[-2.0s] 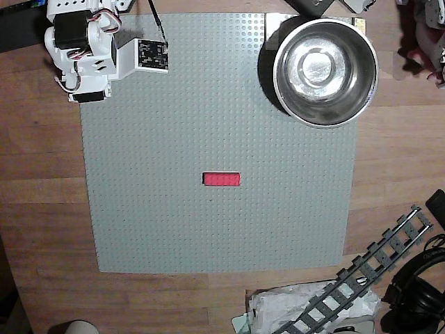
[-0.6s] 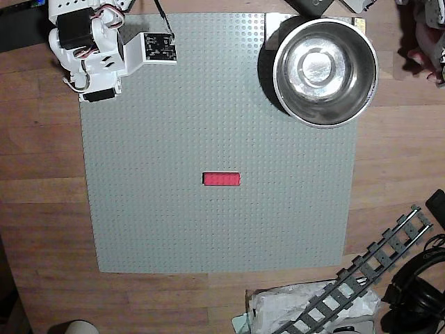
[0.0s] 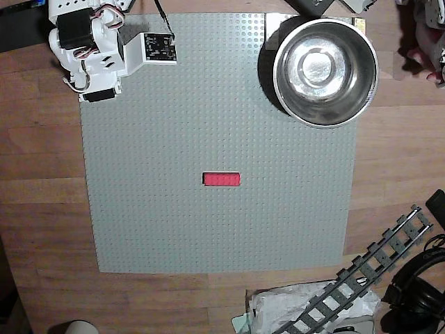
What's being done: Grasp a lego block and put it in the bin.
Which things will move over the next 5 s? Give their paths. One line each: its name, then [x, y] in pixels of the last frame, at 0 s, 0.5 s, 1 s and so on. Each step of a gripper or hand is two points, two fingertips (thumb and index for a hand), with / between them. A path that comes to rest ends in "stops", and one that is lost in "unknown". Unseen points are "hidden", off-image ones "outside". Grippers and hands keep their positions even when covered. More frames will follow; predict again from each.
white robot gripper: [109, 95]/[108, 91] [108, 104]/[107, 100] [97, 125]/[96, 121] [82, 167]/[83, 163] [97, 200]/[97, 196] [130, 203]/[129, 199] [175, 205]/[174, 201] [190, 209]/[188, 205] [186, 202]/[184, 198] [184, 197]/[180, 191] [192, 192]/[185, 178]
operator's hand: [430, 77]/[410, 54] [430, 84]/[410, 61] [440, 98]/[423, 79] [443, 133]/[426, 117] [444, 176]/[429, 163] outside outside outside outside outside outside

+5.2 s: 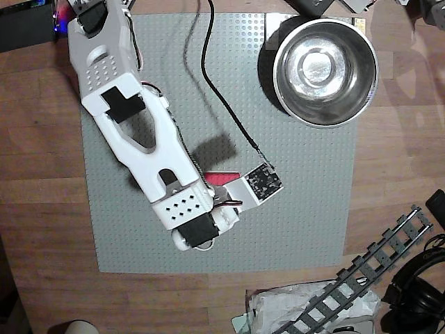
red lego brick: [222, 179] [222, 179] [222, 179] [222, 179] [222, 179] [222, 177] [223, 173] [235, 180] [252, 192] hidden hidden
white robot gripper: [196, 190]/[186, 173] [224, 191]/[212, 169] [213, 192]/[208, 167] [223, 188]/[216, 164] [221, 188]/[213, 164] [218, 186]/[211, 164] [217, 181]/[213, 165] [228, 187]/[224, 173] [262, 178]/[257, 163] [299, 122]/[292, 107] [312, 83]/[304, 70]

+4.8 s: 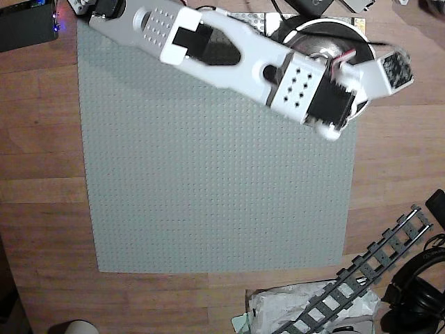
white robot gripper: [314, 89]/[307, 75] [308, 75]/[300, 62] [311, 71]/[300, 53] [294, 144]/[285, 122] [173, 204]/[170, 190] [109, 143]/[109, 136] [98, 112]/[99, 107] [103, 108]/[104, 104] [102, 105]/[102, 101] [97, 101]/[98, 97] [95, 101]/[97, 97]
operator's hand: outside outside outside outside outside outside outside [437, 77]/[416, 63] [425, 74]/[406, 58] [421, 71]/[403, 57] outside

